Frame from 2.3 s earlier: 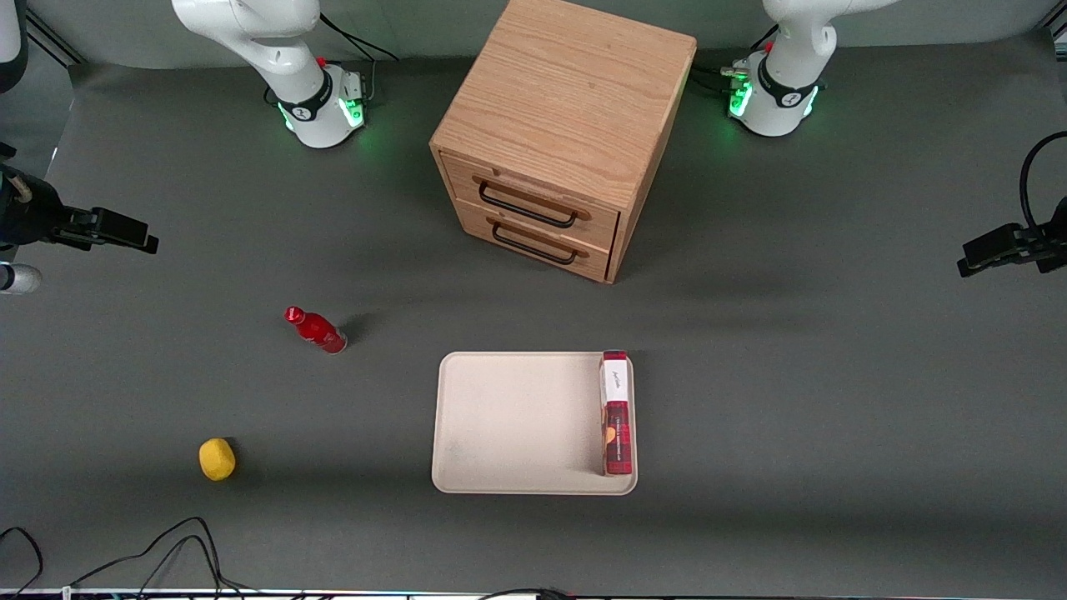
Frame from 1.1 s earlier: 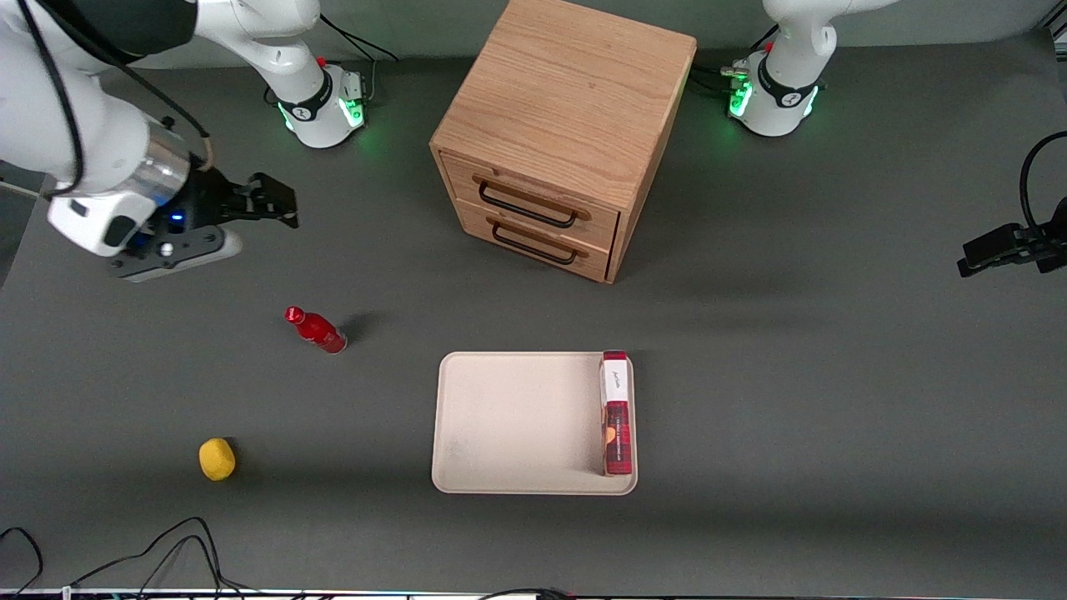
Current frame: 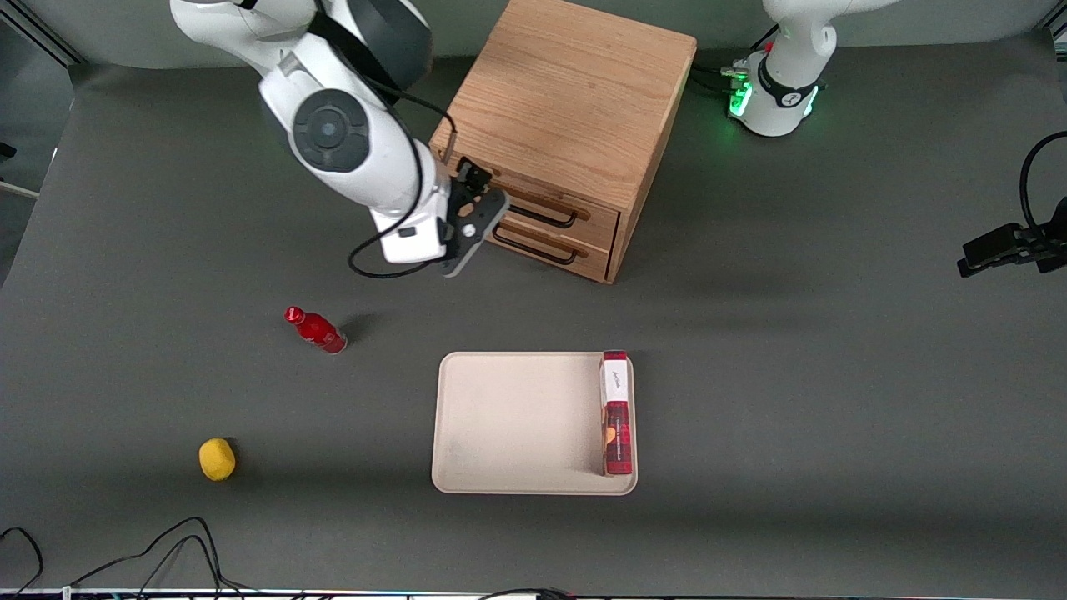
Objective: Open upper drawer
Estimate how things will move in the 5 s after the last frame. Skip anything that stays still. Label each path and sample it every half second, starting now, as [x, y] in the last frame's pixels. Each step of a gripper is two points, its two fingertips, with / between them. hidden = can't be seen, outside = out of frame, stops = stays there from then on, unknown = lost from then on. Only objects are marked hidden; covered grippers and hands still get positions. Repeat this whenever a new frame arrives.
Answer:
wooden upper drawer with black handle: [558, 138] [558, 138] [558, 138] [558, 138] [558, 138] [558, 138] [558, 138] [557, 141] [555, 145] [552, 152] [547, 163]
gripper: [444, 244]/[479, 198] [492, 246]/[522, 199] [497, 253]/[524, 207] [501, 256]/[526, 211] [501, 257]/[527, 211] [499, 257]/[525, 211] [492, 249]/[517, 202] [493, 252]/[518, 206] [496, 262]/[521, 216] [495, 275]/[521, 230] [488, 286]/[515, 241]

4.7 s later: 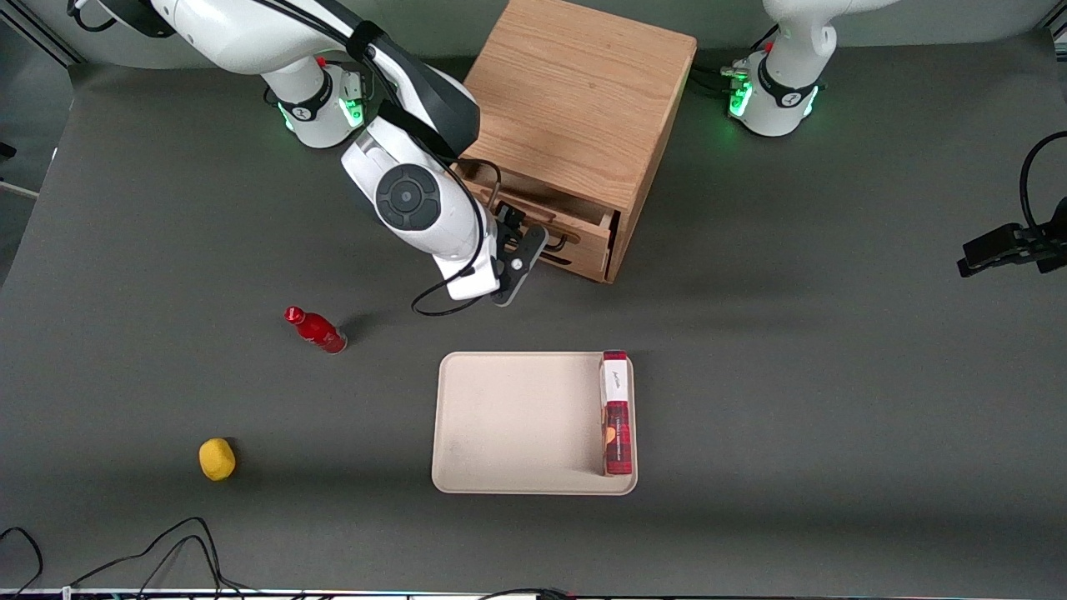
wooden upper drawer with black handle: [550, 157] [545, 167] [540, 180] [534, 194] [528, 207] [522, 219] [517, 230] [512, 241] [508, 253] [505, 259] [503, 262]
gripper: [491, 280]/[517, 235] [486, 291]/[513, 247] [481, 306]/[509, 262] [474, 324]/[502, 279] [467, 334]/[495, 289] [458, 349]/[487, 303] [457, 358]/[485, 312] [449, 371]/[479, 325] [438, 385]/[469, 338] [431, 392]/[463, 346] [433, 397]/[464, 350]

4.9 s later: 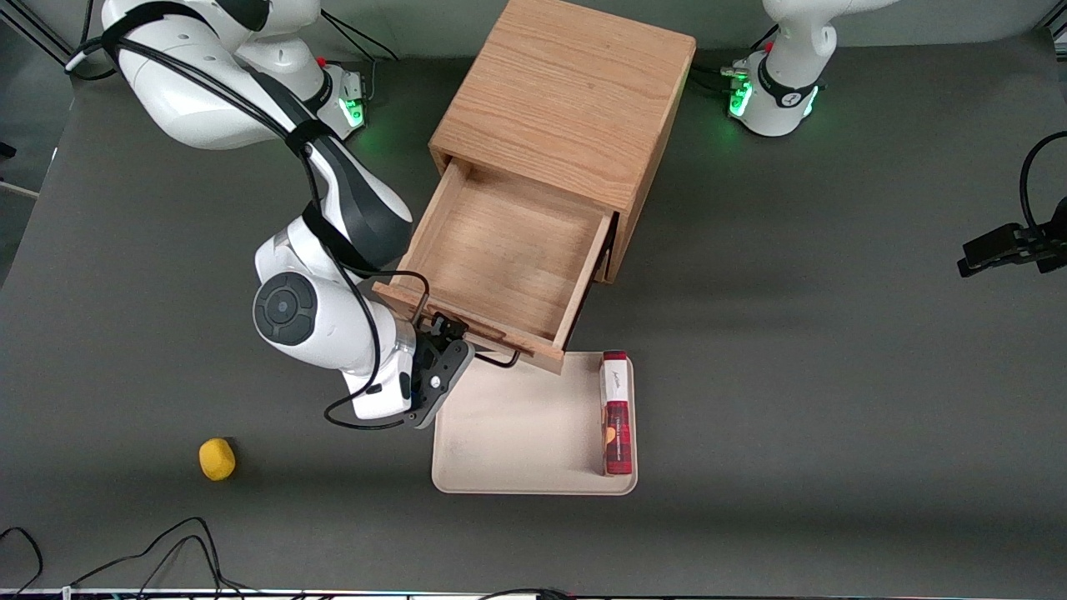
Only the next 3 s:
gripper: [433, 396]/[464, 349] [427, 402]/[460, 356] [410, 387]/[447, 339] [358, 327]/[407, 286] [256, 252]/[316, 225] [151, 205]/[214, 202] [123, 224]/[180, 227]

